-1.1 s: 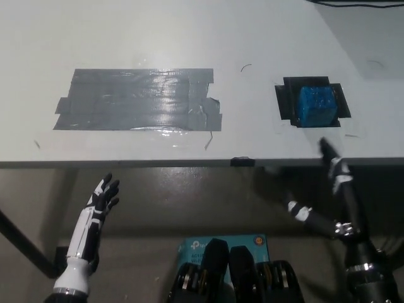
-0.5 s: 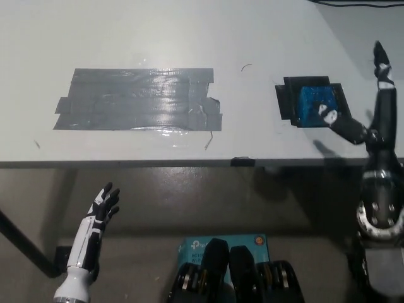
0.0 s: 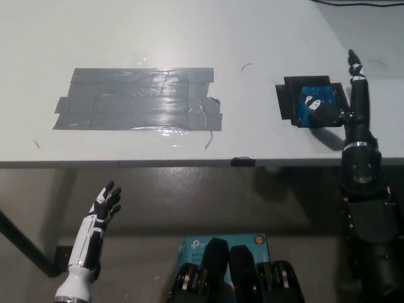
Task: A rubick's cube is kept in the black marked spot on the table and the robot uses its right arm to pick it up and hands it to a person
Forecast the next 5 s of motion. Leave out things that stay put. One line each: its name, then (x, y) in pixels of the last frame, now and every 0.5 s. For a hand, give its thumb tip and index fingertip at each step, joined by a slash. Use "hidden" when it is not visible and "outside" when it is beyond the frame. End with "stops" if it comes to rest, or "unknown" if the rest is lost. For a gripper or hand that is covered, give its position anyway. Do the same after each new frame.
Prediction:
blue Rubik's cube: (318, 107) (318, 107) (317, 104) (314, 99) (312, 98) (316, 96) (327, 75) (341, 41) (322, 45) (286, 34) (271, 32)
left robot hand: (120, 188)/(113, 182) (120, 188)/(113, 181) (121, 186)/(113, 180) (121, 184)/(114, 177) (123, 182)/(115, 175) (123, 180)/(116, 174) (124, 180)/(116, 173) stops
right robot hand: (303, 94)/(351, 51) (293, 115)/(334, 69) (294, 111)/(332, 69) (297, 92)/(313, 74) (294, 90)/(313, 69) (305, 83)/(320, 68) (328, 54)/(338, 45) (355, 14)/(361, 8) (334, 19)/(338, 13) (291, 7)/(302, 3) (265, 7)/(287, 0)
human hand: outside outside outside outside outside outside outside outside (222, 57)/(241, 101) (226, 52)/(247, 90) (221, 34)/(239, 68)

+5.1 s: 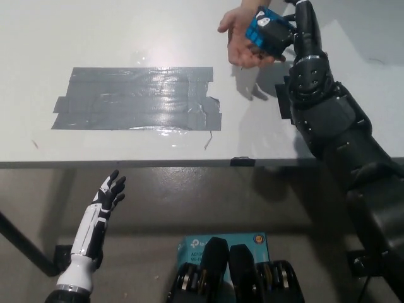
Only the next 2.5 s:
blue Rubik's cube: (270, 32) (263, 26) (239, 1) hidden hidden hidden
right robot hand: (261, 8)/(285, 0) (253, 20)/(280, 1) (229, 38)/(270, 0) (244, 0)/(300, 0) (279, 69)/(323, 27) (299, 149)/(342, 81)
human hand: (220, 30)/(237, 64) (228, 20)/(238, 50) (216, 9)/(227, 22) outside outside outside

